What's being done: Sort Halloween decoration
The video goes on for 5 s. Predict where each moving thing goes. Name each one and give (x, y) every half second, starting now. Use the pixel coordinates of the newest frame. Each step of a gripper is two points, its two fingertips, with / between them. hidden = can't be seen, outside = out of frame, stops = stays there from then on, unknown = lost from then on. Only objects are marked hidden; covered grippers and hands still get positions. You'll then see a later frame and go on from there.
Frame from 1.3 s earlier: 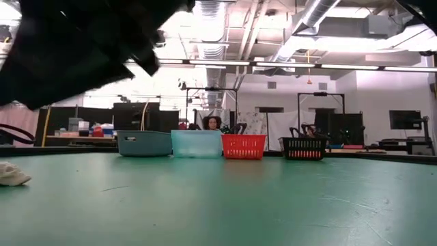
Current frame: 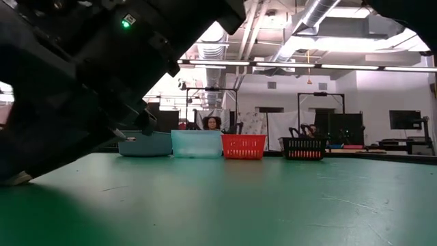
small off-white Halloween decoration: (10, 174) (56, 160) hidden hidden hidden hidden hidden hidden hidden hidden hidden
robot's left gripper: outside outside (88, 0)/outside (90, 3)/outside (92, 5)/outside (93, 4)/outside outside outside outside outside outside
robot's right gripper: (19, 190)/(45, 185) (50, 162)/(57, 162) (122, 93)/(125, 94) (150, 93)/(154, 95) (146, 78)/(155, 84) outside outside outside outside outside outside

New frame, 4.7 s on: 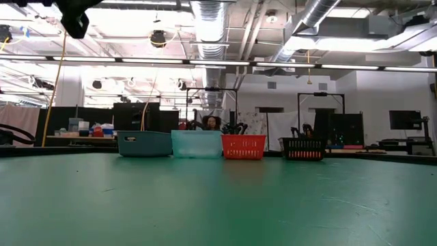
robot's left gripper: outside outside (100, 29)/(87, 6) (101, 54)/(88, 35) (107, 63)/(98, 47) stops
robot's right gripper: outside outside outside/(358, 12) (358, 30)/(350, 43) (354, 56)/(347, 64) stops

